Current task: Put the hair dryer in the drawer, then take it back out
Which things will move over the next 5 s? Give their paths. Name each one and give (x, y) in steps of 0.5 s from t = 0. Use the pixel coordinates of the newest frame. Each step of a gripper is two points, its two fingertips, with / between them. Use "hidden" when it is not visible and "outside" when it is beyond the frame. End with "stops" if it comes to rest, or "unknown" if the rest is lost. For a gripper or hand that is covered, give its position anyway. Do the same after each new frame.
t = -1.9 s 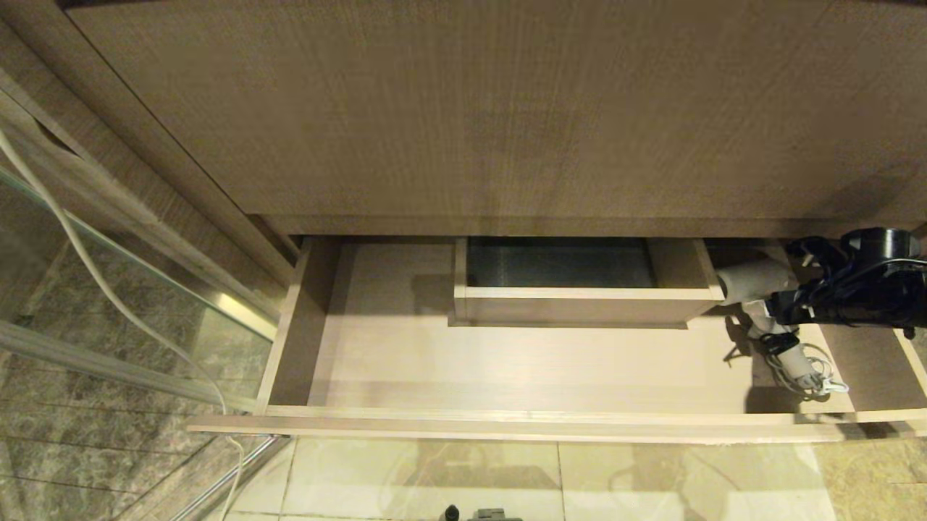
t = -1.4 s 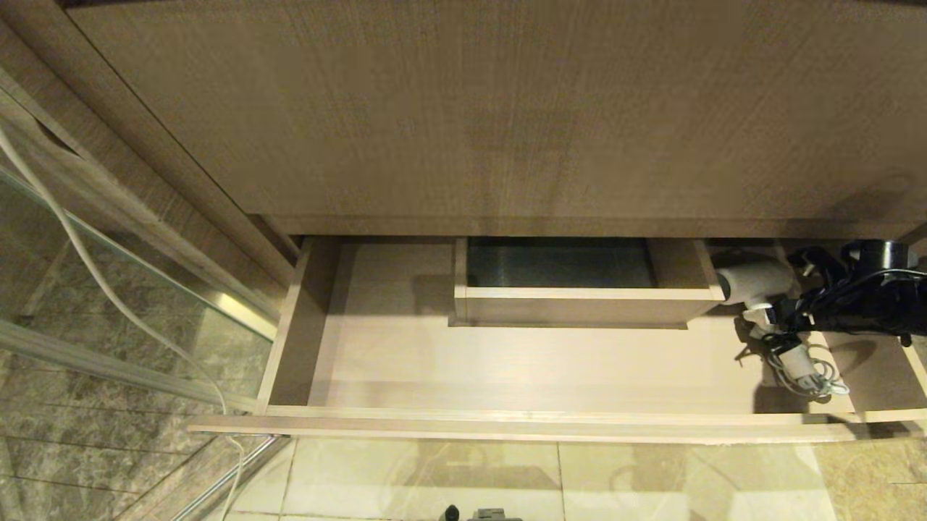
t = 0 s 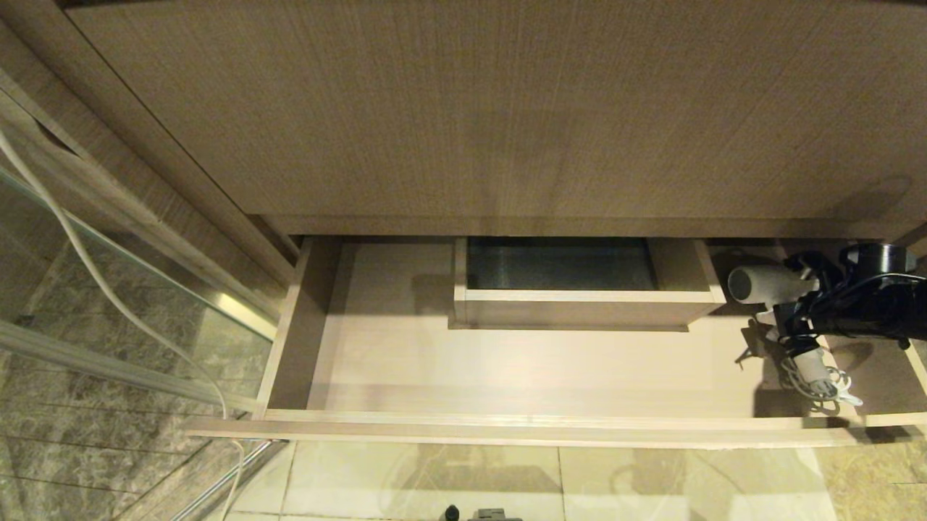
white hair dryer: (786, 326) (807, 330) (834, 338) (858, 329) (882, 317) (904, 308) (921, 298) (916, 276) (919, 268) hidden hidden
light wooden drawer: (582, 343) (584, 346) (585, 359) (586, 366) (587, 373) (588, 376) (588, 376) (587, 378) (579, 381) (573, 388) (569, 396)
robot's right gripper: (762, 319)/(783, 315) (778, 325)/(802, 321) (802, 339)/(828, 333) (822, 334)/(850, 327) (845, 328)/(876, 319) (873, 312)/(907, 301) (914, 333)/outside outside outside outside outside

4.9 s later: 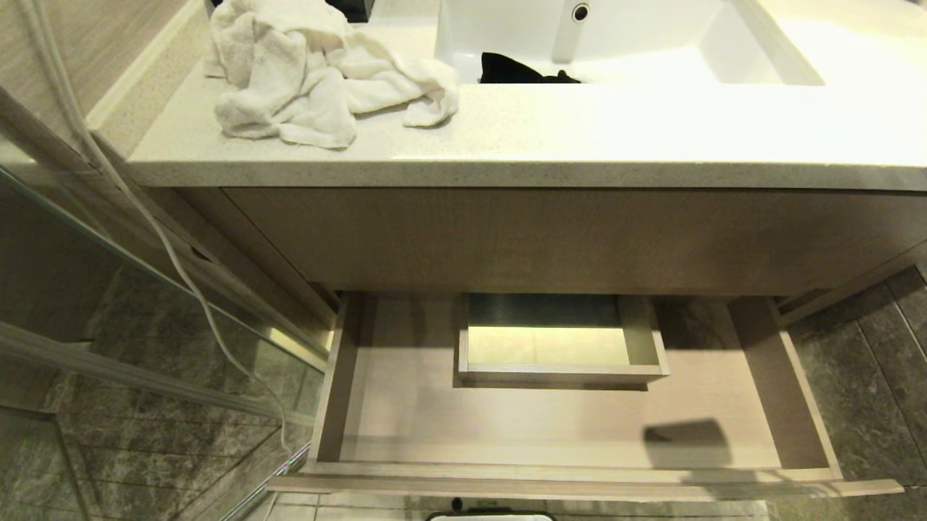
white hair dryer: hidden hidden hidden hidden hidden hidden hidden (926, 139) (915, 168) (902, 193) (886, 195)
light wooden drawer: (569, 395) (564, 403) (560, 405) (560, 411) (563, 438) (566, 464) (569, 475) stops
robot's right gripper: outside outside outside outside outside outside outside outside (926, 211)/outside (915, 226)/outside (903, 235)/outside

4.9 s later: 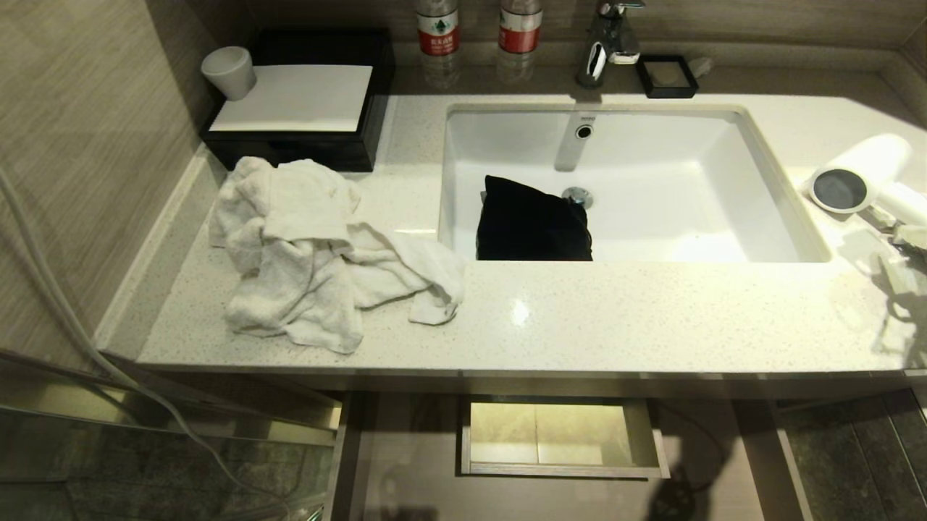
white hair dryer: (886, 195) (886, 195) (886, 195) (886, 195) (881, 187) (866, 166) (849, 142) (824, 112) (803, 84) (801, 59) (821, 38)
light wooden drawer: (569, 476) (569, 476) (569, 476) (569, 476) (568, 469) (564, 452) (561, 431) (557, 399) (553, 368) (554, 348) (558, 344)
robot's right gripper: (905, 233)/outside (924, 226)/outside outside outside outside outside outside outside outside outside outside

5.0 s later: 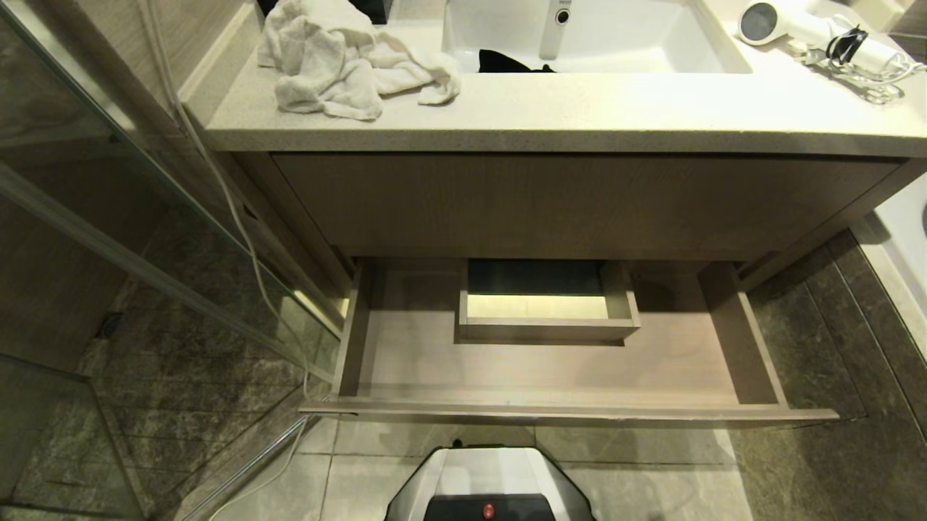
white hair dryer: (821, 38) (869, 14) hidden hidden hidden hidden hidden hidden hidden hidden hidden
light wooden drawer: (558, 344) (564, 338) (571, 331) (577, 341) (583, 350) (587, 358) (588, 360) (588, 360) (588, 360) (586, 352) (577, 322)
robot's right gripper: outside outside outside outside outside outside (906, 495)/(908, 494) outside (921, 512)/(923, 511) (915, 479)/(917, 479) (876, 412)/(878, 411)

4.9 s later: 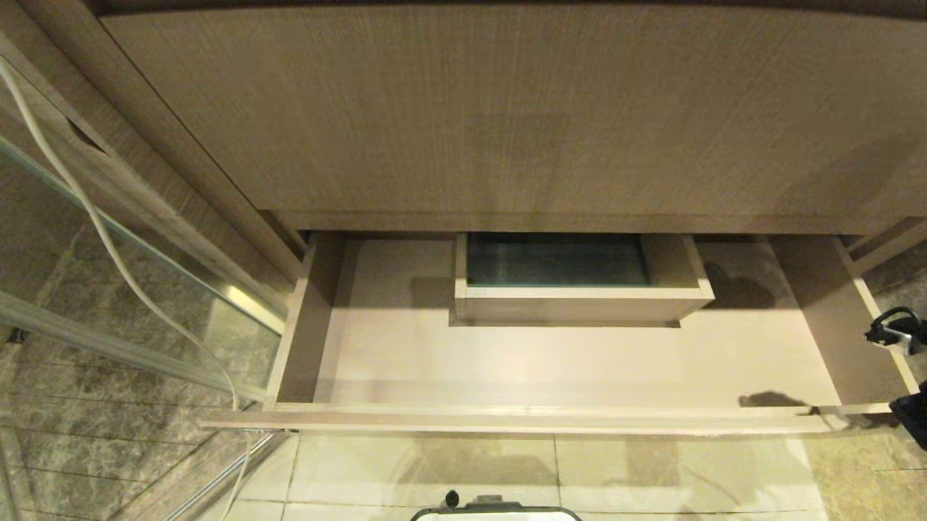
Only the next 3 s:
light wooden drawer: (582, 334) (567, 290) (568, 260) stops
robot's right gripper: (900, 439)/(902, 438) (807, 294)/(809, 294) (838, 338)/(840, 338) (892, 408)/(894, 407) outside outside outside

